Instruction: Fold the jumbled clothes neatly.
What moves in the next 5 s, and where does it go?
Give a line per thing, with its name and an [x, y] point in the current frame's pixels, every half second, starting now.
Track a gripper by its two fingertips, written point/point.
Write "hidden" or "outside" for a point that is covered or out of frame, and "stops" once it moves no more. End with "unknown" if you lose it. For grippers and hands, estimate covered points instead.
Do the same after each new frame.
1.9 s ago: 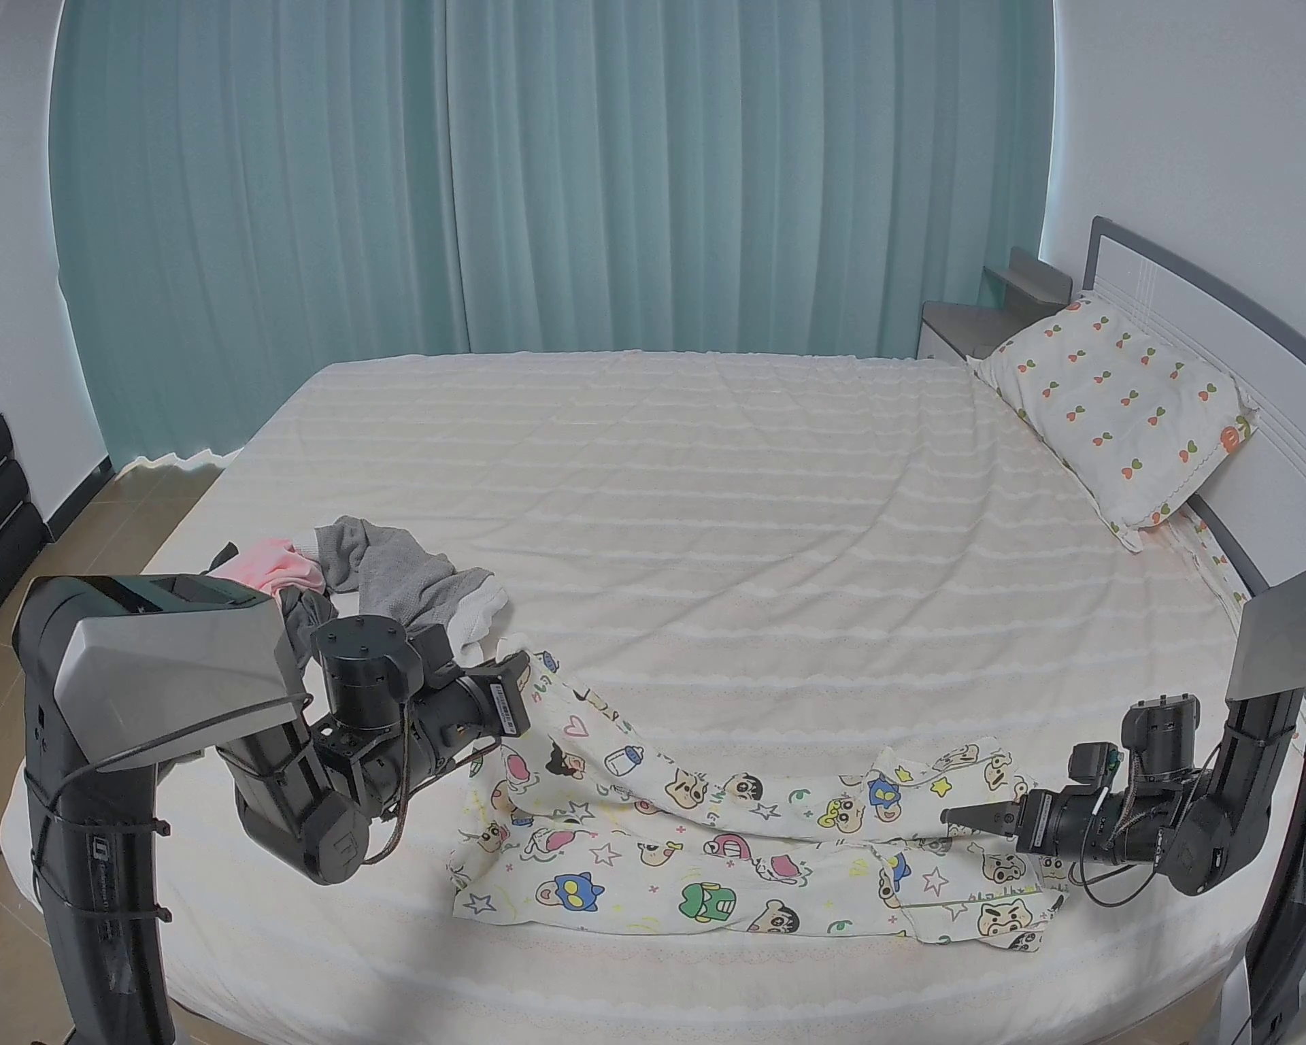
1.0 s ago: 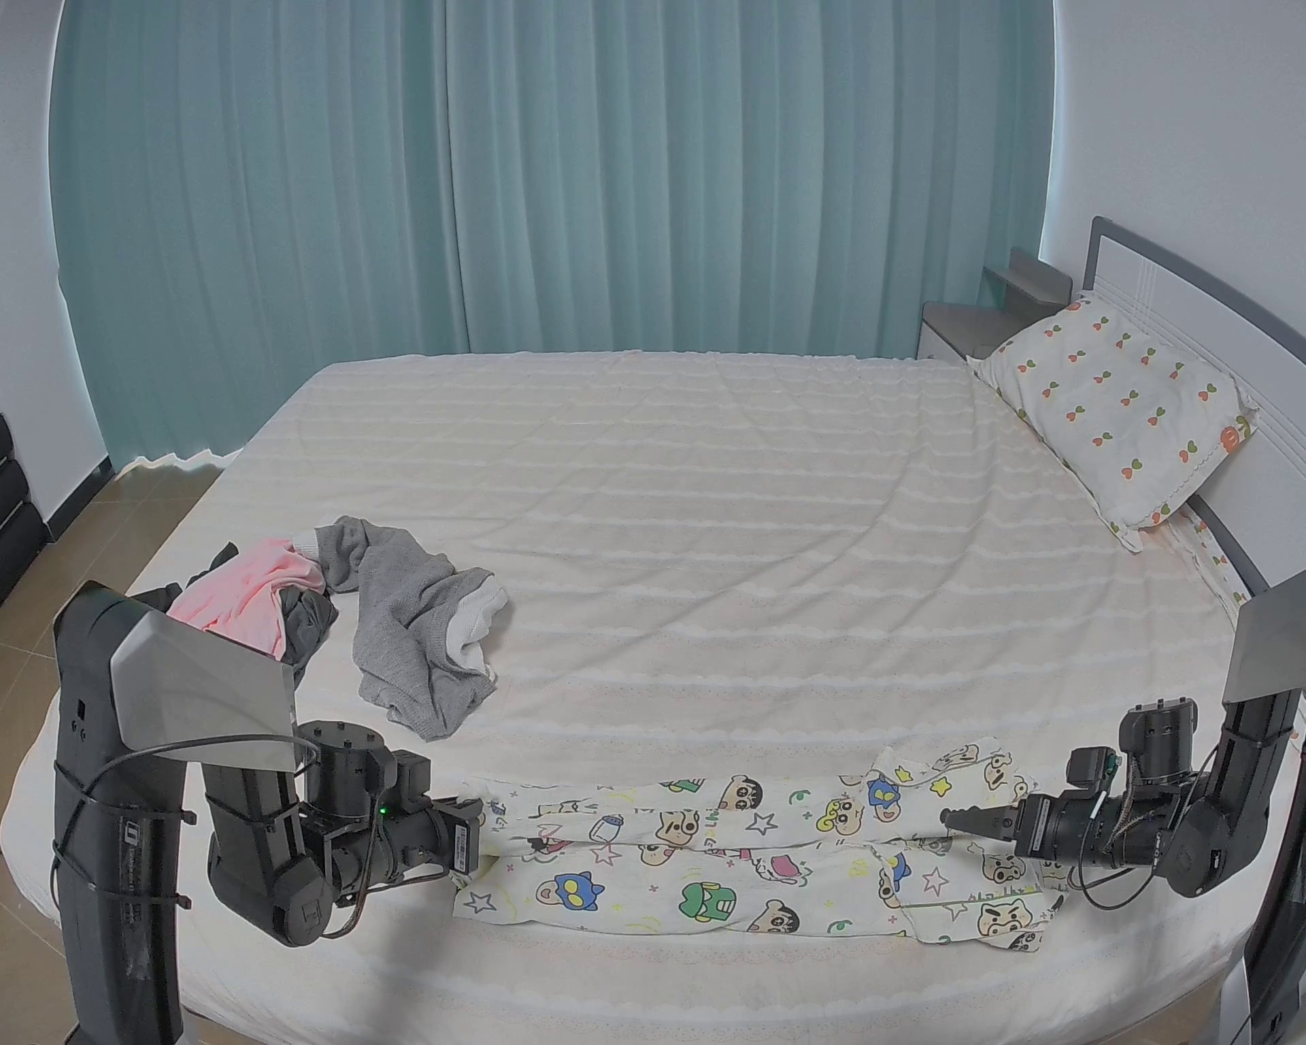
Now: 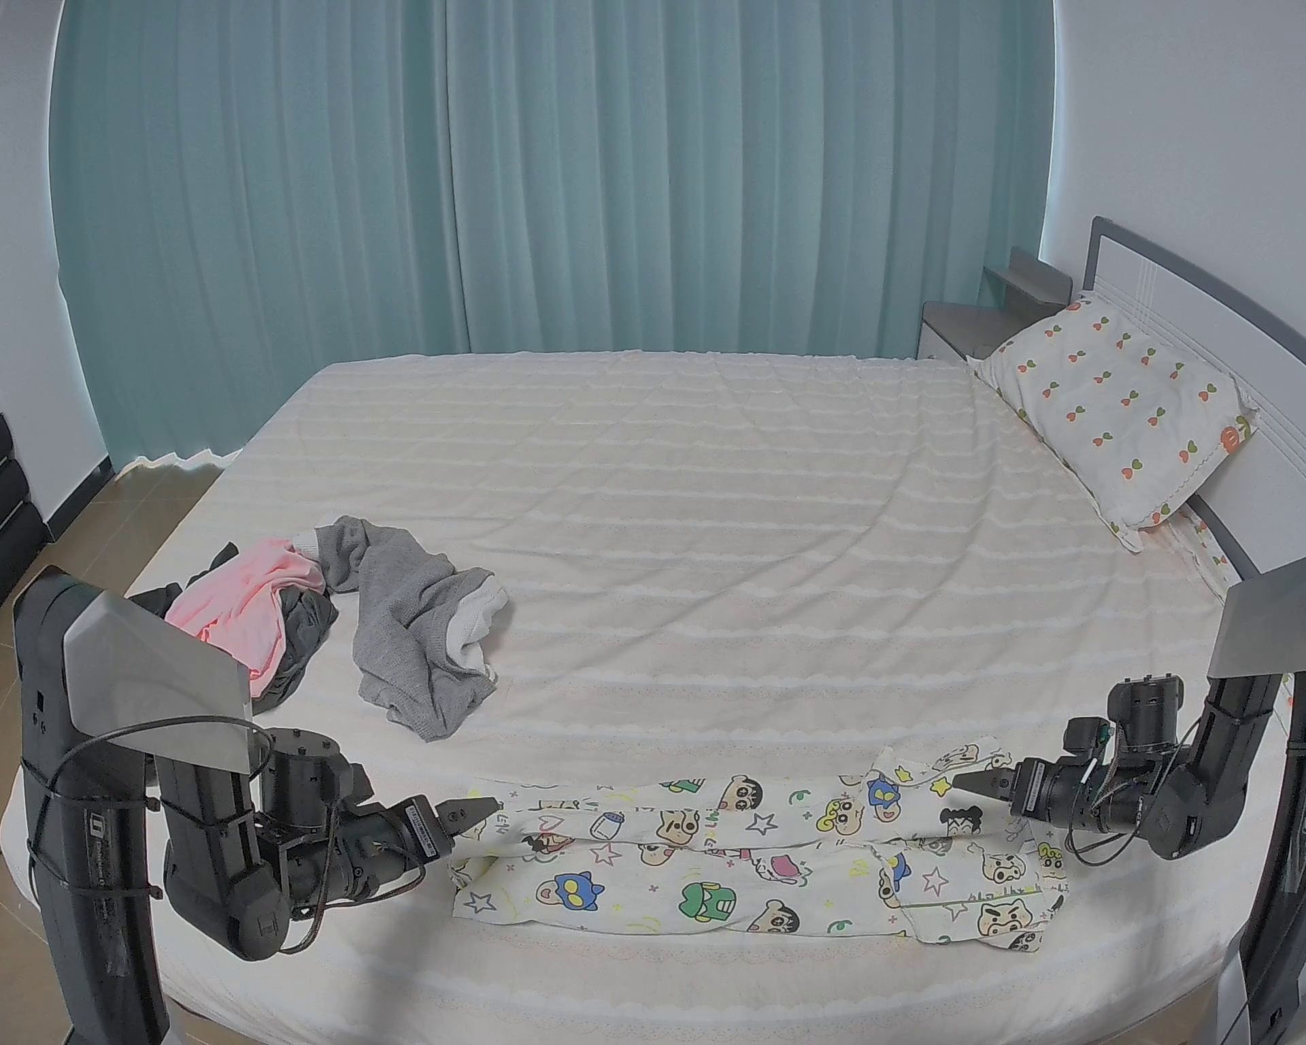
robot's right gripper: [955, 782]/[1010, 798] [973, 778]/[975, 778] [977, 752]/[980, 752] [1007, 767]/[1010, 767] [988, 777]/[1043, 774] [968, 755]/[1032, 758] [915, 765]/[981, 770] [940, 795]/[1005, 803] [992, 868]/[1052, 870] [981, 870]/[1029, 866] [1003, 876]/[1006, 876]

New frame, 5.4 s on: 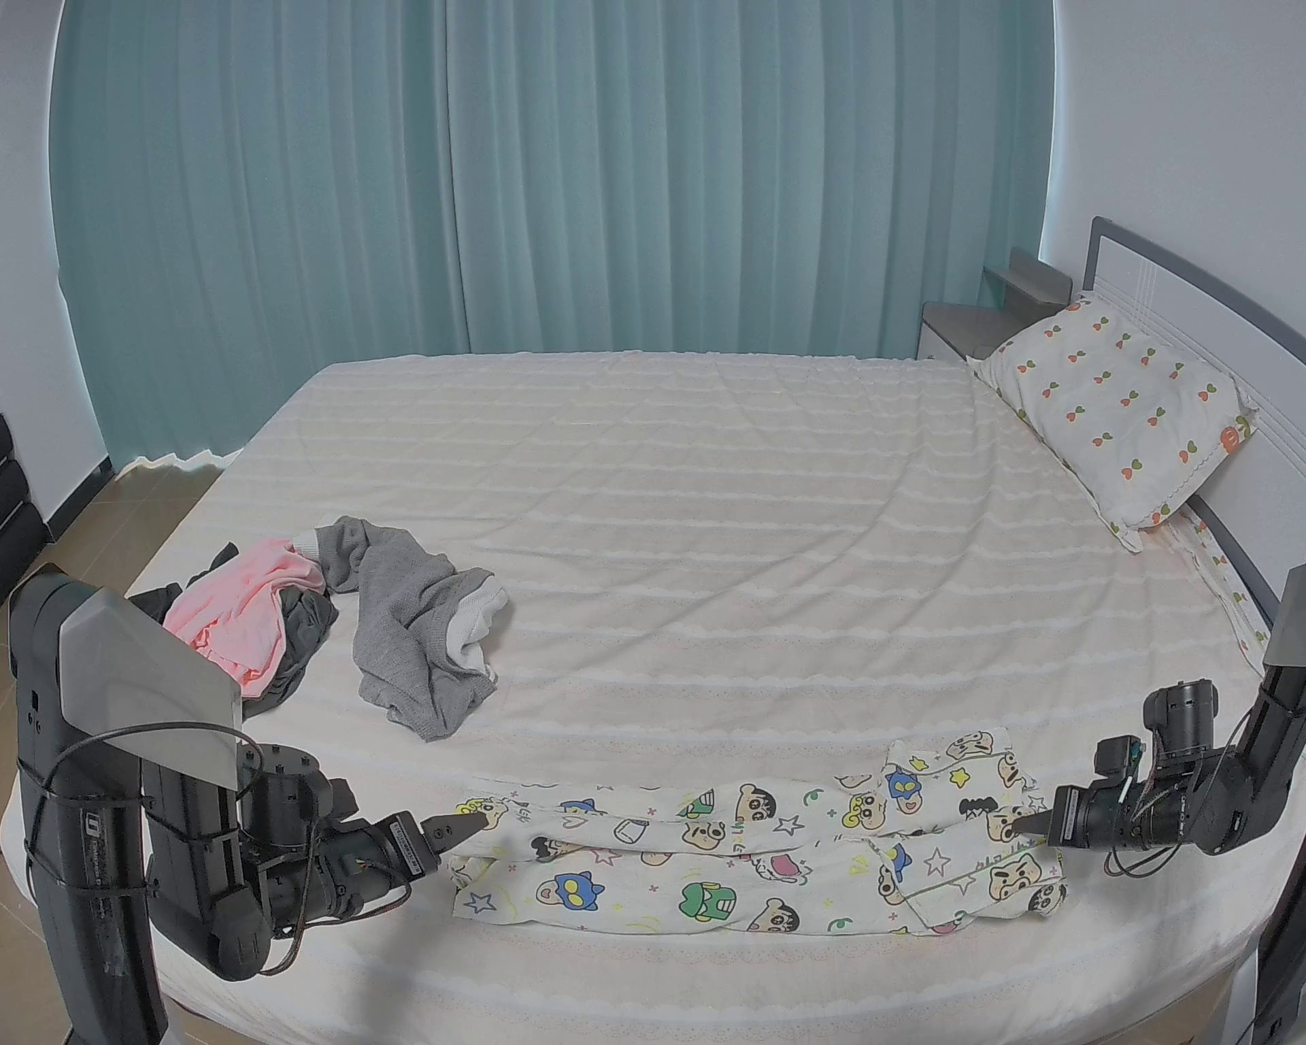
white cartoon-print shirt: [777, 853] [779, 854] [780, 855] [780, 855] [780, 855] [779, 855] [769, 856] [719, 853] [645, 846] [571, 839] [625, 836]
robot's left gripper: [415, 849]/[482, 818] [413, 848]/[480, 817] [421, 826]/[496, 803] [437, 828]/[520, 816] [447, 844]/[533, 843] [494, 829]/[513, 829] [477, 836]/[481, 836] [419, 809]/[423, 809] [314, 762]/[317, 761] [255, 732]/[258, 730] [474, 702]/[479, 700]
robot's right gripper: [1016, 818]/[1019, 819] [1015, 813]/[1026, 815] [1001, 808]/[1059, 818] [1004, 786]/[1056, 806] [997, 799]/[1050, 818] stops

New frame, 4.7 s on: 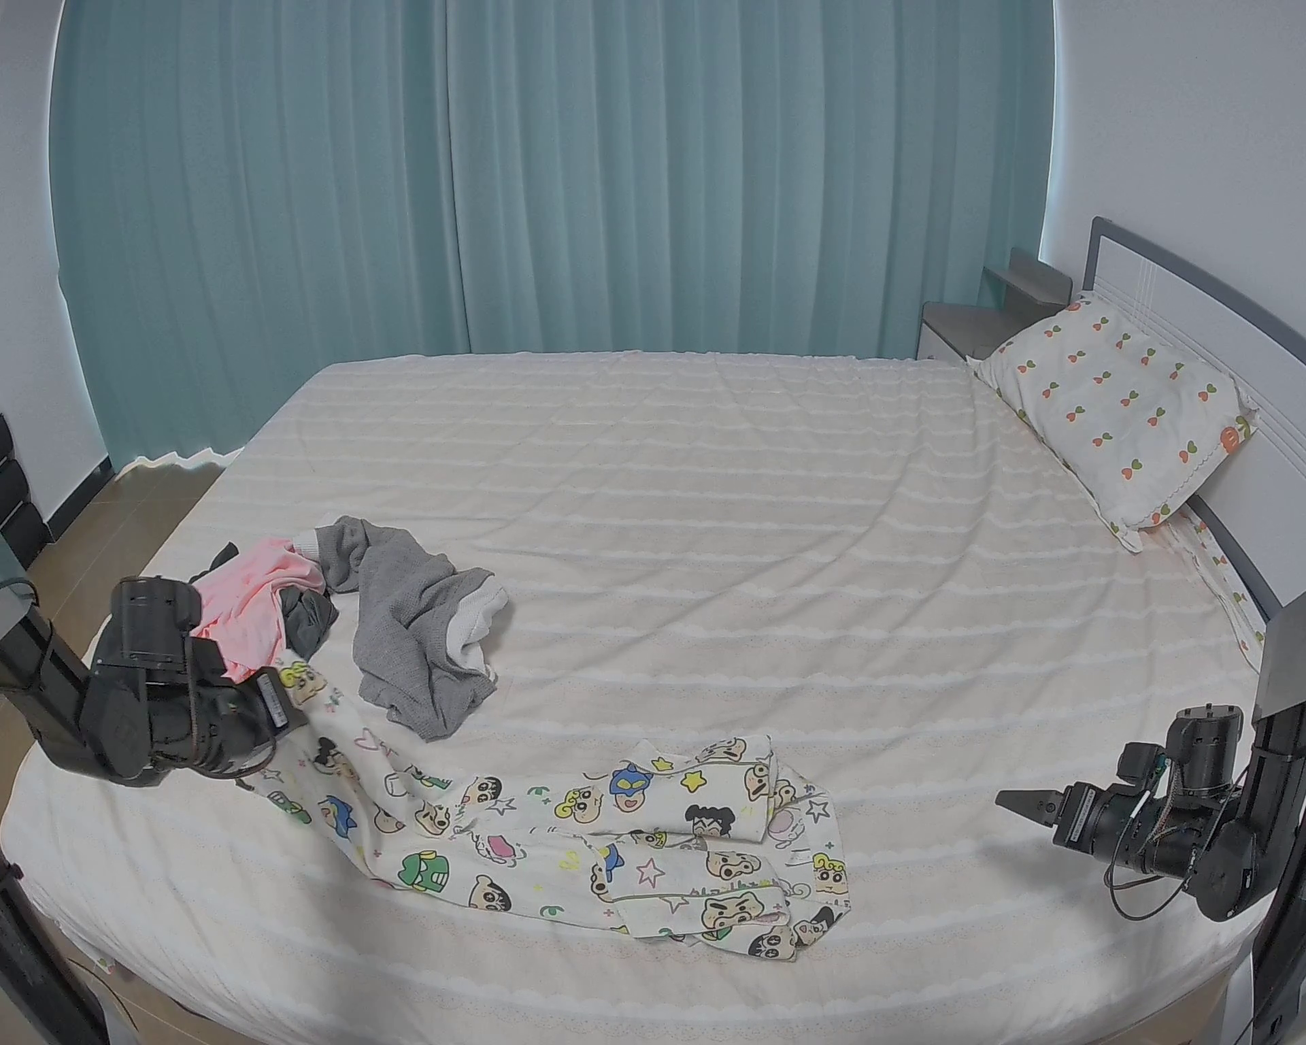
white cartoon-print shirt: [578, 835] [657, 836] [682, 837] [679, 845] [675, 840] [673, 826] [673, 812] [680, 812] [737, 809] [766, 813] [769, 832]
robot's left gripper: [319, 718]/[323, 716] [599, 714]/[604, 713] [706, 737]/[721, 734] [688, 751]/[809, 723] [555, 777]/[668, 742] [525, 786]/[627, 744] [514, 786]/[608, 741] [503, 787]/[590, 737] [500, 788]/[586, 738] [507, 799]/[589, 747] [507, 809]/[588, 758]
robot's right gripper: [1001, 796]/[1055, 817] [1001, 797]/[1055, 818] [999, 798]/[1053, 818] [999, 799]/[1053, 819] [991, 806]/[1046, 825] [955, 806]/[1012, 820] [888, 800]/[956, 810] [850, 777]/[924, 785] [836, 754]/[911, 763] [800, 755]/[876, 764] [769, 783]/[846, 790]

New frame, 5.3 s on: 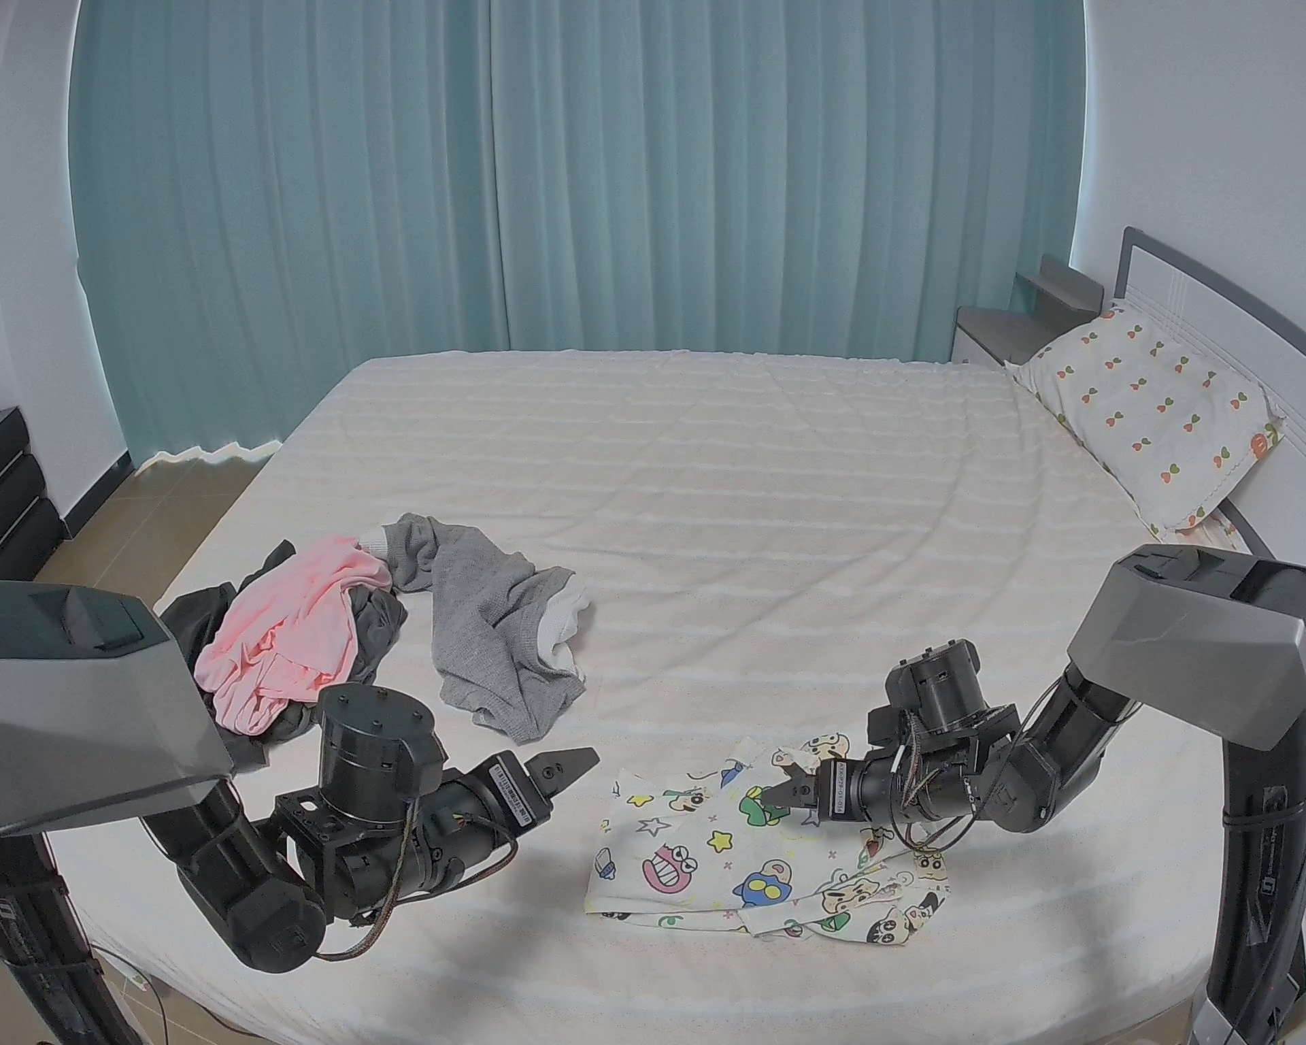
robot's left gripper: [510, 808]/[589, 758] [508, 817]/[588, 768] [507, 820]/[587, 771] [507, 822]/[587, 773] [506, 826]/[586, 779] [506, 835]/[586, 789] stops
robot's right gripper: [771, 799]/[837, 805] [823, 832]/[826, 833] [879, 906]/[883, 906] [902, 949]/[906, 948] [873, 913]/[951, 897] [828, 749]/[902, 768] [801, 763]/[876, 783] [815, 782]/[819, 783] [863, 758]/[867, 759] [889, 782]/[892, 783] [861, 768]/[933, 796]

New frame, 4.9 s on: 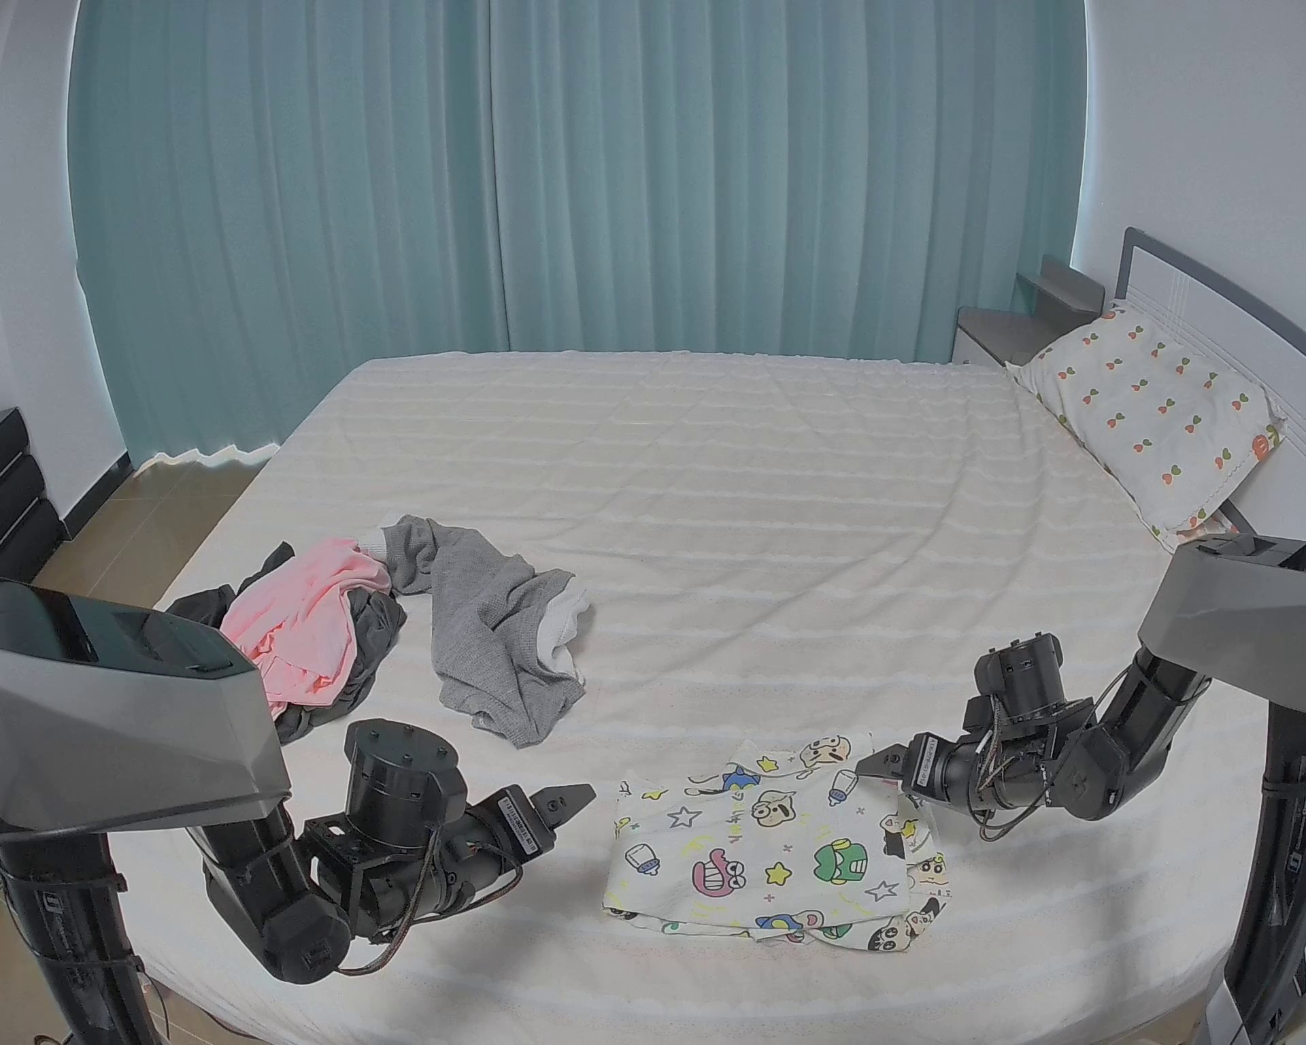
robot's left gripper: [506, 837]/[586, 792] [507, 842]/[586, 797] [507, 841]/[586, 796] [506, 843]/[585, 799] [506, 844]/[585, 800] [506, 846]/[585, 802] [507, 848]/[587, 804] [531, 832]/[618, 801] [569, 829]/[662, 808] [603, 822]/[696, 822] [615, 821]/[706, 829]
robot's right gripper: [860, 767]/[930, 795] [880, 796]/[952, 822] [851, 842]/[930, 852] [844, 850]/[923, 859] [824, 879]/[906, 881] [819, 876]/[892, 878] [892, 895]/[896, 895] [907, 890]/[920, 891] [890, 844]/[969, 854] [879, 831]/[956, 840] [836, 847]/[915, 850]

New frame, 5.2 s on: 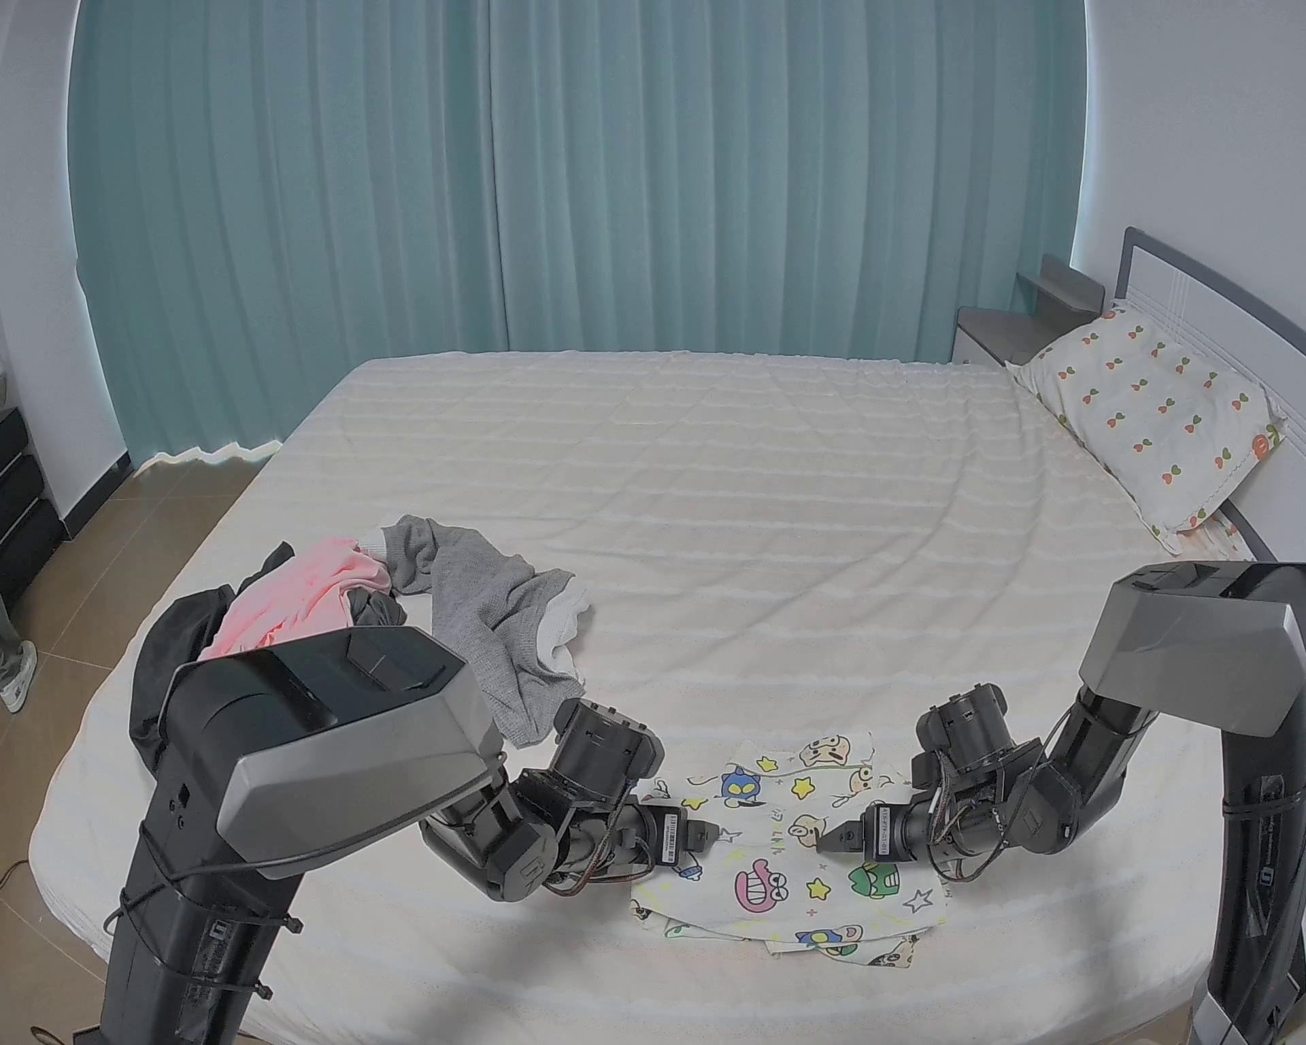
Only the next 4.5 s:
robot's left gripper: [619, 821]/[710, 828] [660, 827]/[669, 828] [658, 826]/[664, 826] [657, 828]/[662, 828] [657, 827]/[662, 827] [657, 826]/[662, 826] [655, 828]/[660, 828] [647, 823]/[652, 823] [647, 817]/[652, 817] [649, 802]/[655, 801]
robot's right gripper: [822, 841]/[902, 843] [854, 843]/[859, 843] [855, 840]/[859, 840] [840, 835]/[908, 839] [872, 841]/[951, 841] [841, 853]/[915, 846] [862, 849]/[869, 849] [862, 840]/[869, 840] [860, 834]/[867, 834] [858, 827]/[865, 827]

